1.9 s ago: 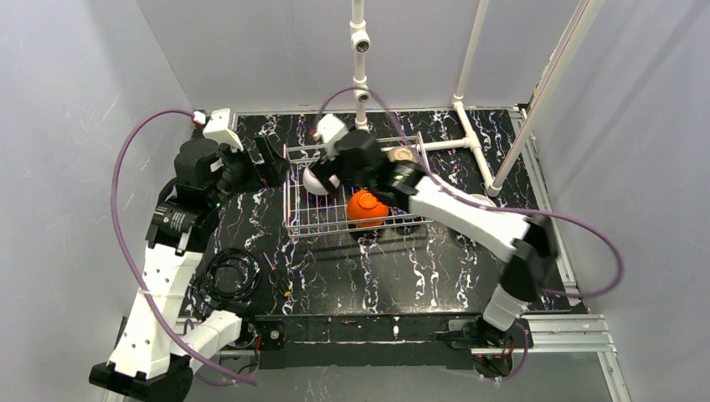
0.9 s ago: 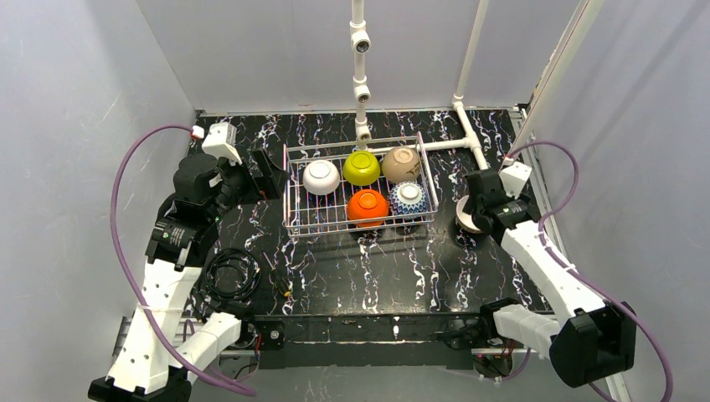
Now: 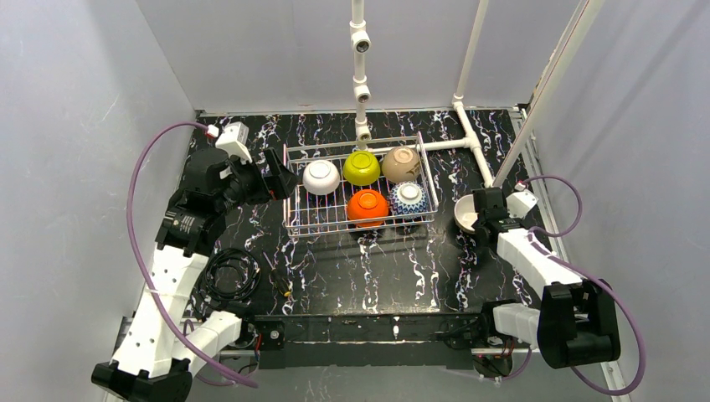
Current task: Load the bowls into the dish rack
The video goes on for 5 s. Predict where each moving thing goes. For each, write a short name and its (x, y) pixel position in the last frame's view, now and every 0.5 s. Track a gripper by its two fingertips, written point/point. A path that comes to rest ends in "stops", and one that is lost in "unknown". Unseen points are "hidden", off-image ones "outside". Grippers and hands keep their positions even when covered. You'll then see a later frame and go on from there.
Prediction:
tan bowl with white interior: (474, 214) (475, 220) (470, 189) (439, 170) (382, 183) (342, 203) (334, 211) (330, 211) (330, 210) (331, 204) (337, 189)
robot's left gripper: (267, 181)/(299, 177) (269, 182)/(301, 177) (268, 181)/(300, 176) (287, 175)/(314, 174) (299, 183)/(324, 179) (312, 198)/(333, 199) (310, 203)/(317, 203) (312, 207)/(318, 207) (311, 209)/(313, 209) (314, 202)/(316, 202) (325, 188)/(327, 188)
robot's right gripper: (487, 227)/(495, 233) (497, 232)/(497, 232) (498, 203)/(498, 203) (460, 162)/(460, 162) (391, 191)/(391, 191) (356, 196)/(356, 196) (354, 204)/(354, 204) (351, 204)/(351, 204) (338, 202)/(351, 200) (341, 185)/(368, 189) (340, 189)/(360, 198)

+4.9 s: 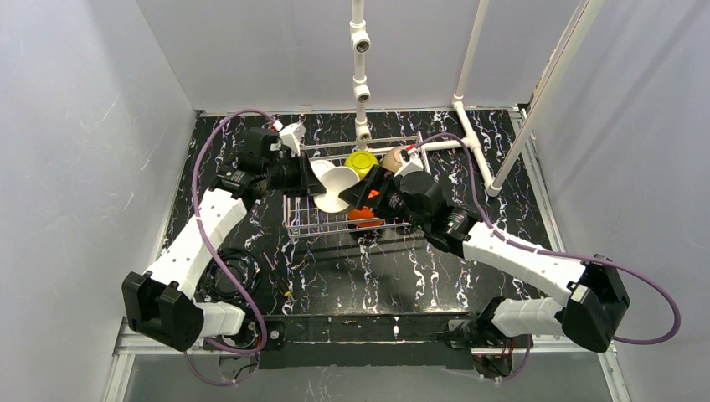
tan bowl with white interior: (336, 190) (338, 186) (337, 183) (334, 183) (330, 186) (331, 186) (334, 189) (333, 193) (329, 197) stops
robot's left gripper: (323, 190)/(325, 189) (327, 187)/(329, 186) (326, 186)/(327, 185) (326, 186)/(327, 186) (314, 192)/(325, 189) (290, 188)/(311, 185) (268, 180)/(296, 176) (261, 179)/(292, 173) (252, 181)/(285, 175) (248, 182)/(283, 177) (243, 182)/(278, 176)
robot's right gripper: (342, 193)/(364, 200) (337, 186)/(352, 194) (335, 184)/(349, 191) (337, 186)/(348, 191) (331, 187)/(344, 193) (331, 188)/(349, 191) (324, 187)/(345, 185) (322, 198)/(346, 193) (325, 197)/(350, 192) (321, 199)/(346, 192) (320, 201)/(343, 193)

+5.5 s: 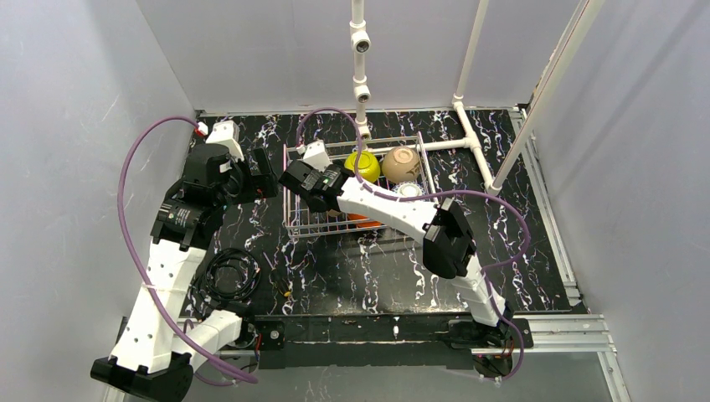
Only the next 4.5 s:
tan bowl with white interior: (325, 201) (324, 202) hidden hidden (319, 208) (318, 208) hidden hidden hidden (311, 208)
robot's left gripper: (242, 183)/(278, 178) (241, 185)/(277, 180) (235, 187)/(271, 181) (239, 183)/(276, 177) (240, 179)/(277, 173) (241, 178)/(277, 172) (233, 178)/(271, 171) (228, 180)/(266, 174) (206, 194)/(247, 186) (163, 221)/(208, 210)
robot's right gripper: (323, 200)/(347, 191) (324, 205)/(346, 196) (322, 205)/(345, 193) (320, 215)/(346, 201) (317, 217)/(344, 201) (314, 218)/(341, 202) (300, 222)/(326, 204) (301, 211)/(329, 196) (357, 192)/(391, 181) (479, 163)/(525, 167)

